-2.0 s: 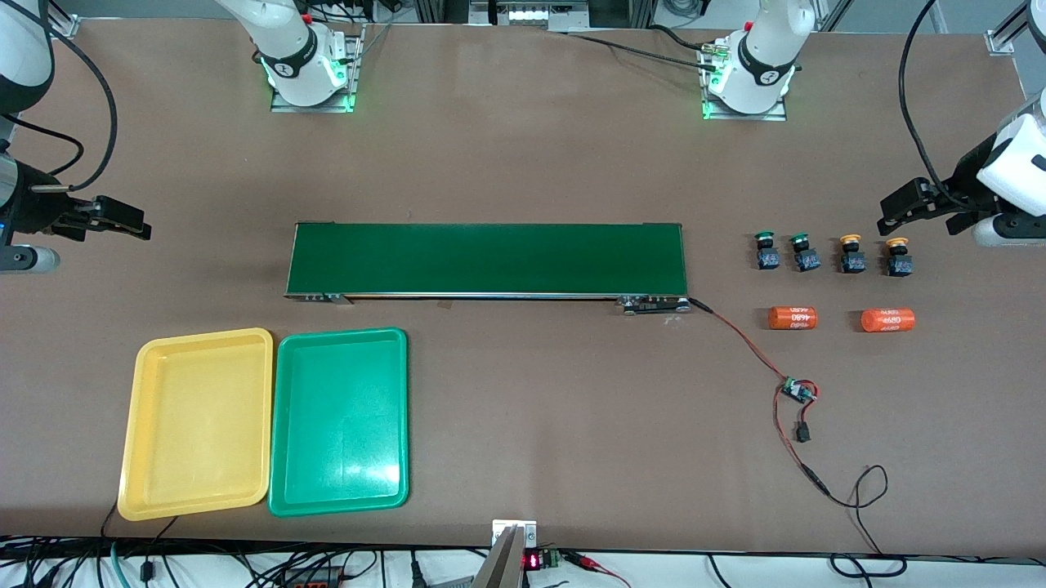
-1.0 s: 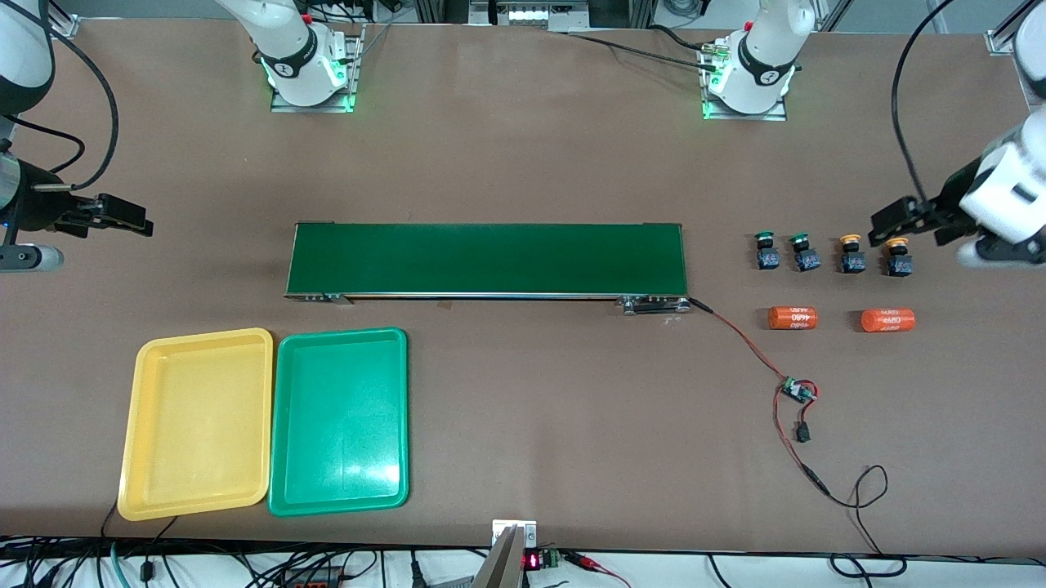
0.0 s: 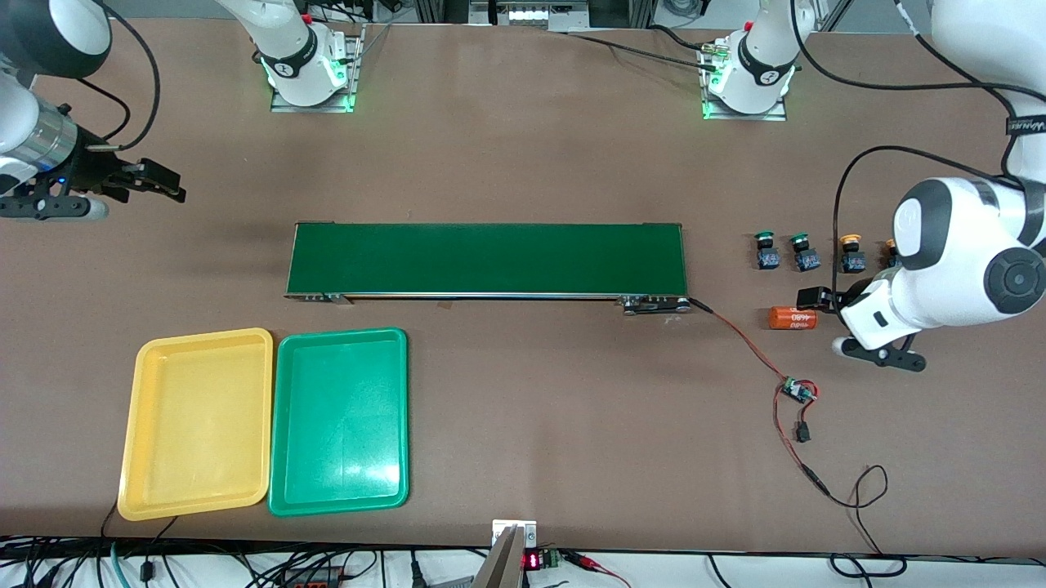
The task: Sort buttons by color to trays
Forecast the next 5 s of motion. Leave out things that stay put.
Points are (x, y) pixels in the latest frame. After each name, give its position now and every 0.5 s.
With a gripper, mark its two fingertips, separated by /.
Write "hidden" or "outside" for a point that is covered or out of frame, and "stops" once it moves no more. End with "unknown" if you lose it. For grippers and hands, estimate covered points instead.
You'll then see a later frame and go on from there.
orange cylinder: (793, 319) (793, 319) (793, 319) (793, 319) (793, 322) (794, 328) (760, 298) (687, 249) (657, 245) (646, 250) (630, 248)
robot's left gripper: (800, 305)/(847, 317) (798, 297)/(829, 333) (794, 299)/(808, 341) (795, 299)/(804, 341) (790, 304)/(795, 334) (792, 316)/(795, 338) (763, 290)/(761, 314) (684, 239)/(680, 263) (655, 234)/(651, 256) (654, 235)/(649, 272) (767, 262)/(782, 308)
robot's right gripper: (129, 198)/(181, 198) (150, 185)/(199, 184) (148, 186)/(198, 186) (146, 189)/(197, 188) (140, 179)/(192, 180) (151, 183)/(204, 183) (161, 186)/(213, 185) (161, 187)/(213, 186) (186, 191)/(205, 190) (185, 192)/(202, 192) (164, 190)/(216, 188)

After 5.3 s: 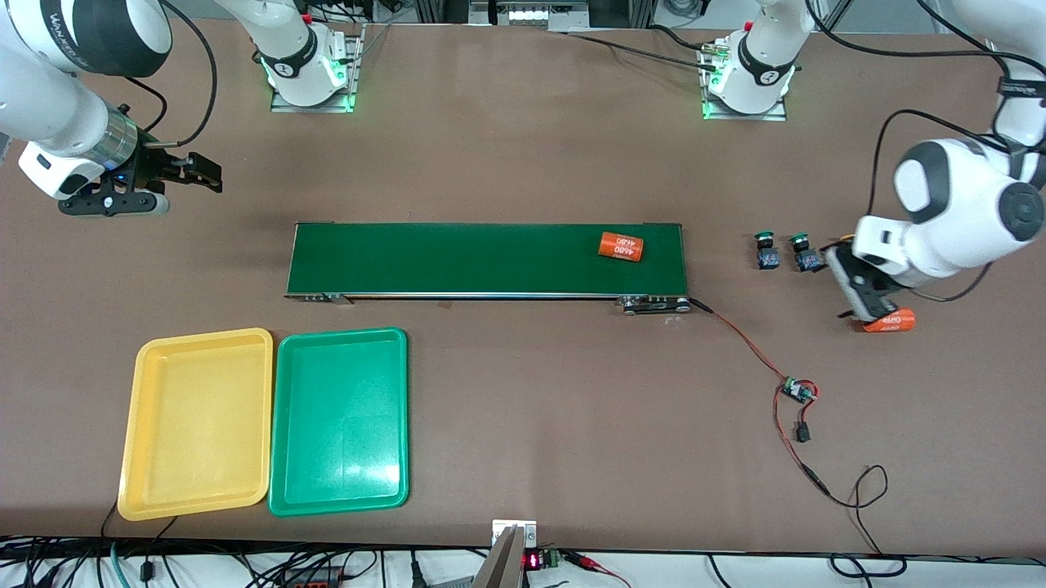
orange cylinder: (621, 247) (611, 247) (600, 247) (587, 247) (577, 247) (566, 247) (556, 247) (545, 247) (534, 247) (523, 247) (513, 247)
orange cylinder: (887, 320) (887, 320) (886, 322) (882, 327) (881, 327) (880, 326) (876, 324) (835, 311) (768, 287) (679, 249) (649, 238)
robot's left gripper: (817, 273)/(841, 315) (871, 283)/(895, 322) (880, 281)/(897, 320) (880, 297)/(895, 338) (879, 299)/(894, 340) (876, 301)/(894, 341) (866, 306)/(882, 339) (873, 314)/(882, 337) (770, 278)/(768, 302) (680, 238)/(675, 261) (651, 230)/(649, 252)
robot's right gripper: (164, 190)/(217, 188) (175, 194)/(215, 192) (196, 195)/(197, 195) (194, 195)/(198, 195) (173, 194)/(215, 193) (162, 198)/(216, 196) (169, 204)/(223, 201) (170, 214)/(224, 210) stops

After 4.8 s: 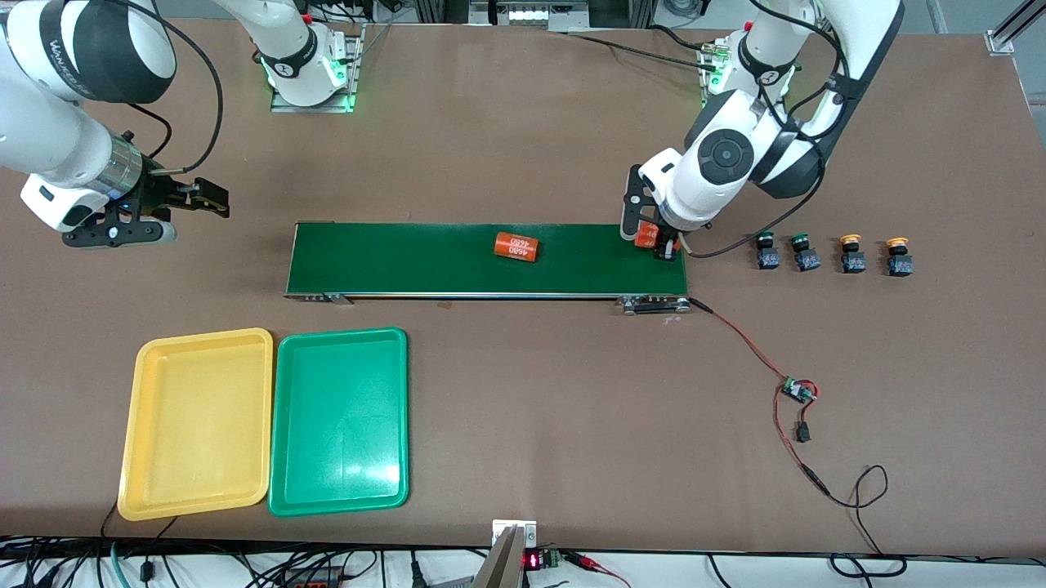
orange cylinder: (517, 247) (506, 247) (495, 247) (485, 247) (475, 247) (465, 247) (454, 247) (444, 247) (433, 247) (422, 247) (412, 247)
orange cylinder: (652, 237) (642, 242) (631, 246) (620, 252) (609, 255) (599, 256) (589, 255) (578, 255) (567, 255) (556, 255) (546, 255)
green push button: (767, 250) (767, 250) (767, 250) hidden (767, 250) (767, 250) (767, 250) (767, 250) (763, 254) (720, 249) (681, 245)
robot's left gripper: (658, 227)/(656, 250) (641, 230)/(638, 254) (676, 242)/(680, 285) (739, 267)/(772, 301) (777, 275)/(821, 289) (765, 270)/(806, 271) (752, 264)/(791, 263) (748, 255)/(785, 253) (755, 255)/(773, 254) (718, 255)/(737, 260) (670, 245)/(689, 251)
robot's right gripper: (170, 217)/(224, 213) (173, 217)/(226, 213) (187, 214)/(241, 214) (214, 220)/(267, 220) (220, 226)/(273, 226) (224, 224)/(276, 223) (232, 214)/(282, 214) (240, 224)/(290, 222) (247, 224)/(297, 222) (254, 223)/(304, 224) (264, 224)/(313, 225)

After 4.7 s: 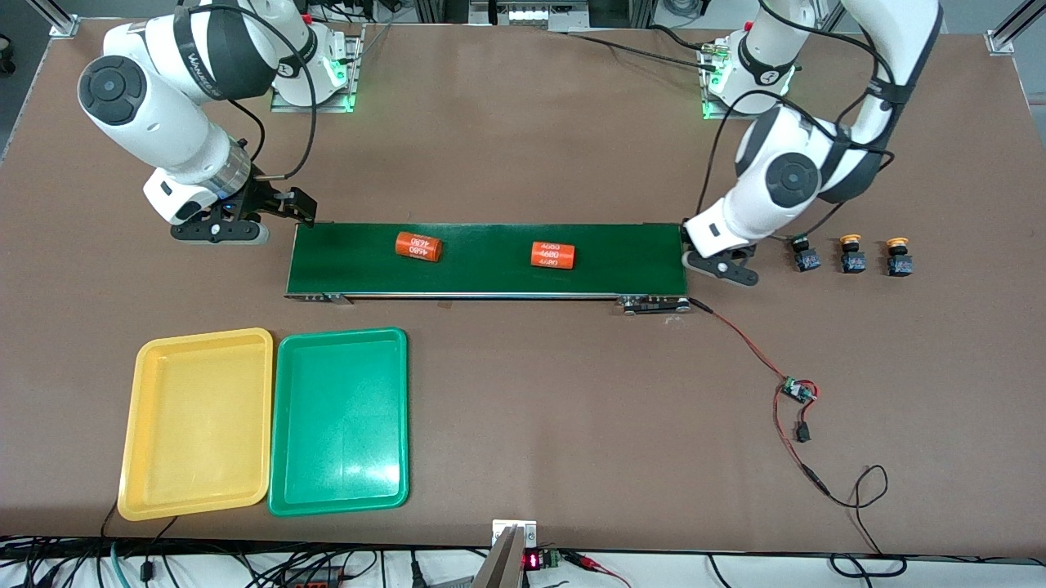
orange cylinder: (418, 247) (408, 247) (397, 247) (386, 247) (375, 247) (366, 247) (355, 246) (343, 245) (333, 245) (322, 245) (312, 245)
orange cylinder: (552, 255) (542, 255) (531, 255) (520, 255) (509, 255) (498, 255) (488, 255) (477, 255) (467, 255) (456, 255) (446, 256)
green push button: (693, 243) (673, 245) (653, 247) (639, 249) (630, 250) (619, 250) (609, 250) (598, 250) (586, 250) (575, 250) (565, 250)
green push button: (804, 252) (804, 252) (804, 252) (804, 252) (804, 252) (804, 252) (804, 252) (804, 252) (804, 253) (769, 251) (712, 248)
robot's left gripper: (690, 248)/(708, 254) (663, 248)/(681, 254) (639, 250)/(661, 256) (689, 256)/(735, 261) (767, 267)/(806, 259) (792, 264)/(830, 255) (788, 259)/(825, 248) (785, 258)/(821, 249) (797, 256)/(814, 252) (788, 272)/(806, 270) (708, 260)/(728, 264)
robot's right gripper: (259, 224)/(308, 224) (270, 225)/(319, 226) (282, 226)/(331, 229) (294, 227)/(343, 229) (308, 223)/(356, 226) (344, 222)/(391, 227) (386, 229)/(431, 235) (433, 232)/(477, 238) stops

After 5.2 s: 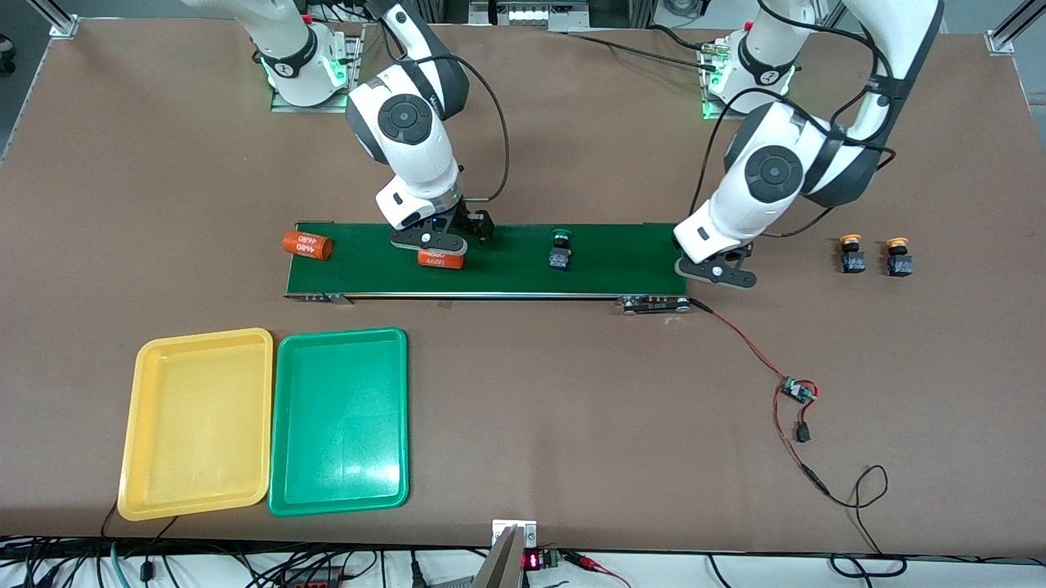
orange cylinder: (307, 245) (298, 242) (290, 235) (267, 228) stops
orange cylinder: (441, 256) (432, 256) (420, 256) (410, 255) (401, 255) (391, 255) (381, 255) (373, 255) (365, 255) (356, 255) (348, 255)
green push button: (561, 250) (551, 250) (541, 250) (531, 250) (520, 250) (510, 250) (502, 250) (494, 250) (486, 251) (479, 251) (425, 249)
green push button: (688, 247) (649, 247) (636, 256) (632, 259) (623, 260) (613, 260) (604, 260) (595, 260) (586, 260) (577, 260) (569, 260)
yellow push button: (852, 253) (852, 253) (852, 253) (852, 253) (852, 253) (852, 253) (852, 253) (852, 253) (852, 253) (855, 260) (819, 276)
robot's left gripper: (688, 254)/(707, 258) (646, 252)/(665, 258) (631, 258)/(656, 266) (739, 289)/(784, 288) (827, 290)/(866, 279) (840, 273)/(879, 267) (838, 258)/(877, 257) (834, 254)/(872, 254) (839, 252)/(871, 253) (847, 259)/(864, 261) (811, 283)/(830, 288)
robot's right gripper: (434, 236)/(478, 243) (434, 236)/(478, 243) (434, 236)/(478, 243) (435, 237)/(479, 244) (446, 242)/(489, 250) (455, 247)/(498, 256) (460, 247)/(502, 255) (461, 246)/(503, 255) (469, 248)/(498, 253) (472, 250)/(491, 253) (410, 244)/(431, 247)

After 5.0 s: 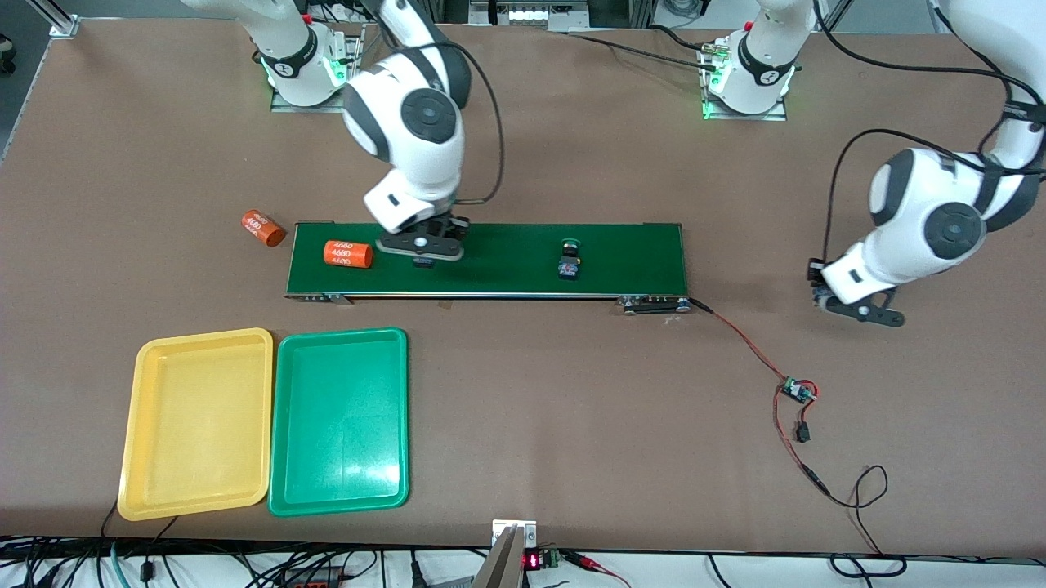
orange cylinder: (263, 227) (263, 227) (263, 227) (263, 227) (263, 227) (263, 227) (263, 227) (267, 221) (270, 215) (279, 205) (283, 198)
orange cylinder: (348, 255) (338, 255) (330, 255) hidden hidden hidden hidden hidden (243, 254) (239, 258) hidden
green push button: (427, 248) (336, 272) (289, 334) (296, 358) (312, 372) (316, 373) (317, 374) (321, 377) (324, 381) stops
green push button: (569, 260) (561, 260) (552, 260) (543, 260) (533, 260) (524, 260) (516, 260) (506, 260) (496, 260) (488, 260) (479, 260)
yellow push button: (820, 276) (725, 261) (674, 250) (649, 250) (630, 252) (622, 252) (614, 252) (604, 252) (594, 252) (586, 252) (577, 252)
robot's left gripper: (812, 283)/(831, 288) (719, 270)/(737, 278) (668, 254)/(685, 259) (635, 249)/(652, 254) (646, 259)/(687, 269) (791, 282)/(832, 277) (868, 268)/(912, 268) (889, 261)/(931, 260) (886, 260)/(928, 261) (878, 259)/(918, 259) (880, 259)/(912, 259)
robot's right gripper: (412, 245)/(433, 247) (330, 278)/(353, 281) (279, 329)/(302, 330) (292, 364)/(313, 365) (303, 376)/(323, 377) (307, 376)/(327, 377) (310, 378)/(329, 379) (312, 378)/(332, 379) (306, 376)/(345, 378) (304, 377)/(349, 378) (316, 343)/(363, 345)

